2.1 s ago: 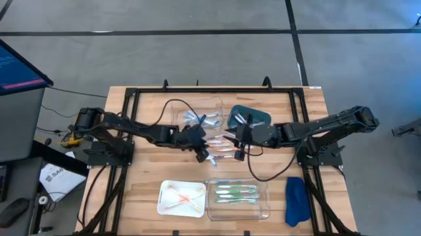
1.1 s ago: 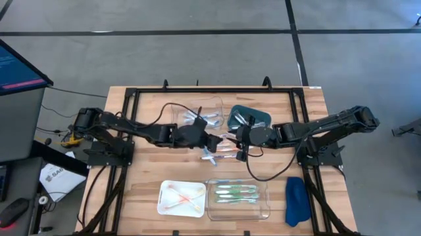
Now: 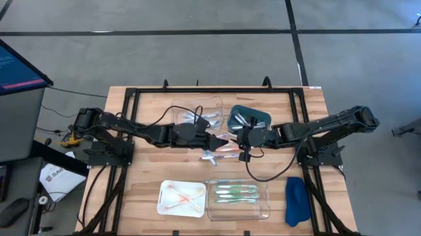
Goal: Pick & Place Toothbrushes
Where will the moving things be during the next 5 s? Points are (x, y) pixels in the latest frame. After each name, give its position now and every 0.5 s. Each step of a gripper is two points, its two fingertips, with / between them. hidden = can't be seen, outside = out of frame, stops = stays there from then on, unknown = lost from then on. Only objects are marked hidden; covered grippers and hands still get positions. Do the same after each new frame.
robot's left gripper: (226, 140)/(228, 141) (213, 140)/(216, 140) (212, 143)/(215, 143) (211, 139)/(215, 139) (210, 136)/(214, 137) (210, 139)/(214, 140) stops

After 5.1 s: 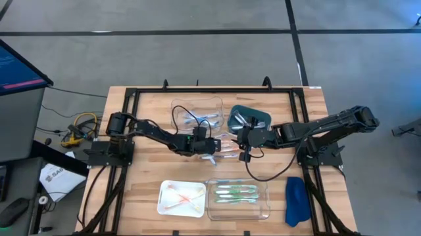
robot's left gripper: (209, 139)/(213, 140) (210, 145)/(214, 146) (210, 149)/(214, 150) (210, 147)/(214, 149) (210, 143)/(214, 144) (209, 135)/(213, 137) (211, 135)/(215, 136) (216, 144)/(218, 149) (207, 149)/(208, 154) (208, 155)/(209, 160) (208, 156)/(208, 161)
robot's right gripper: (232, 139)/(233, 134) (232, 139)/(233, 134) (232, 139)/(233, 134) (232, 139)/(233, 134) (232, 139)/(233, 134) (231, 139)/(233, 134) (231, 139)/(233, 134) (232, 139)/(233, 134) (230, 136)/(231, 131) (222, 146)/(221, 140) (228, 131)/(228, 126)

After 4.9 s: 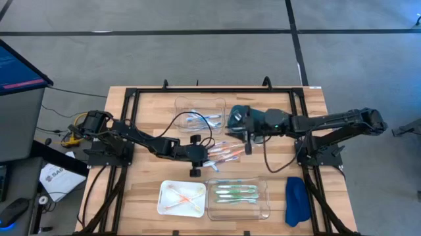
orange and white toothbrush: (213, 153) (213, 153) (213, 153) (213, 153) (213, 154) (212, 154) (211, 152) (208, 157) (204, 167) (197, 194) (191, 204)
orange and white toothbrush: (232, 154) (232, 154) (232, 154) (232, 154) (233, 157) (236, 157) (238, 157) stops
robot's left gripper: (208, 155)/(208, 160) (207, 154)/(207, 159) (200, 155)/(200, 160) (199, 155)/(199, 160) (199, 156)/(199, 158) (198, 157)/(198, 158) (198, 154)/(198, 155) (197, 150)/(197, 151) (192, 166)/(192, 166) (181, 188)/(181, 189) (174, 194)/(174, 195)

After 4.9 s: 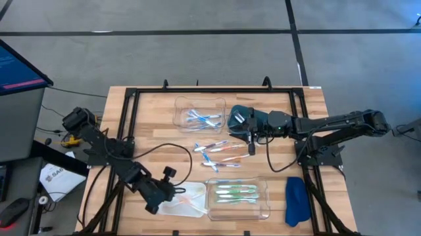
orange and white toothbrush: (191, 204) (190, 203) (188, 201) (185, 199) (182, 198) stops
robot's left gripper: (175, 194)/(175, 195) (173, 194)/(173, 194) (172, 189)/(171, 190) (171, 187)/(171, 188) (170, 185)/(169, 186) (171, 183)/(169, 188) (172, 183)/(170, 189) (179, 186)/(177, 193) (192, 182)/(189, 189) (194, 176)/(192, 183) (194, 172)/(192, 179)
robot's right gripper: (229, 134)/(229, 129) (229, 134)/(229, 129) (229, 134)/(229, 129) (229, 134)/(229, 129) (229, 133)/(229, 128) (229, 133)/(229, 128) (229, 134)/(229, 128) (229, 134)/(229, 128) (237, 144)/(237, 139) (238, 154)/(237, 150) (241, 159)/(240, 154)

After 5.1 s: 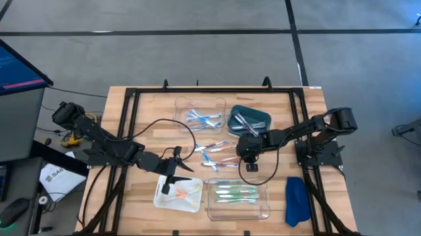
orange and white toothbrush: (239, 157) (238, 156) (237, 154) (234, 154) (225, 157) (213, 163) (202, 174) (188, 190) (181, 197) stops
robot's left gripper: (194, 172)/(192, 179) (194, 172)/(192, 179) (194, 172)/(192, 179) (194, 173)/(192, 179) (186, 163)/(185, 170) (184, 167)/(183, 174) (181, 175)/(179, 182) (181, 159)/(181, 166) stops
robot's right gripper: (241, 159)/(240, 155) (241, 158)/(240, 156) (242, 157)/(242, 156) (238, 155)/(238, 154) (227, 157)/(227, 157) (214, 163)/(214, 162) (202, 168)/(202, 168) (189, 185)/(189, 185) (180, 198)/(180, 198) (178, 199)/(178, 199) (182, 195)/(182, 195)

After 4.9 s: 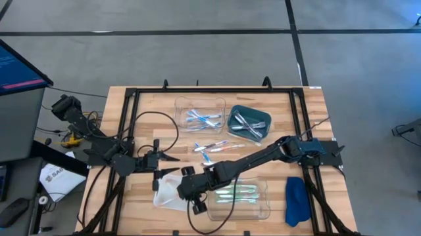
robot's right gripper: (182, 196)/(182, 195) (185, 193)/(185, 192) (186, 194)/(186, 193) (190, 194)/(190, 193) (191, 195)/(190, 191) (191, 196)/(189, 187) (200, 187)/(198, 179) (216, 168)/(215, 163) (217, 156)/(216, 152) (225, 155)/(224, 150) (230, 150)/(230, 146)

